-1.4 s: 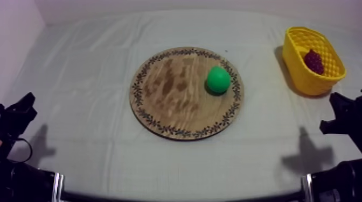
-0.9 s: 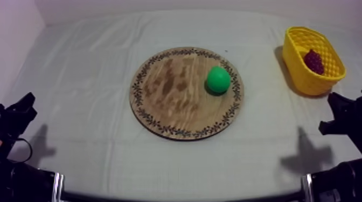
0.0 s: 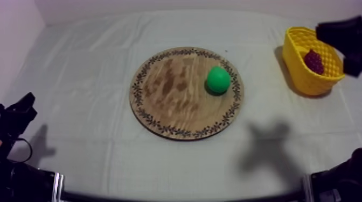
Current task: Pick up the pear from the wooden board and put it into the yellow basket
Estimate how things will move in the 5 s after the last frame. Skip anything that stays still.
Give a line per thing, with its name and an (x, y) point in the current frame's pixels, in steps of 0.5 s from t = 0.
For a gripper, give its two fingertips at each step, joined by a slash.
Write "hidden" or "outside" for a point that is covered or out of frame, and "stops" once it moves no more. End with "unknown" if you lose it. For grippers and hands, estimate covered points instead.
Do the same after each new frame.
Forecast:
green pear: (218, 80) (218, 80) (218, 80) (218, 80) (218, 80) (218, 80) (218, 80) (225, 76) (271, 23) (324, 10) (326, 41)
robot's right gripper: (318, 30)/(319, 30) (256, 1)/(256, 1) (233, 13)/(234, 13) (233, 47)/(233, 47) (214, 57)/(251, 46) (210, 74)/(246, 62) (206, 86)/(239, 74) (212, 81)/(233, 73) (251, 29)/(273, 21) (317, 3)/(336, 0) (317, 45)/(336, 43)

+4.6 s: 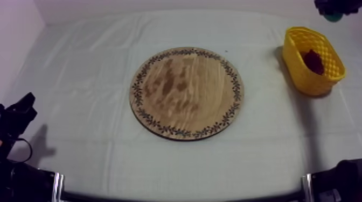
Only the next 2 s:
green pear: (334, 11) (325, 49) (308, 60) (304, 66) (304, 66)
robot's right gripper: (321, 10)/(340, 8) (314, 50)/(333, 48) (299, 53)/(326, 50) (319, 37)/(346, 36) (326, 76)/(351, 70)

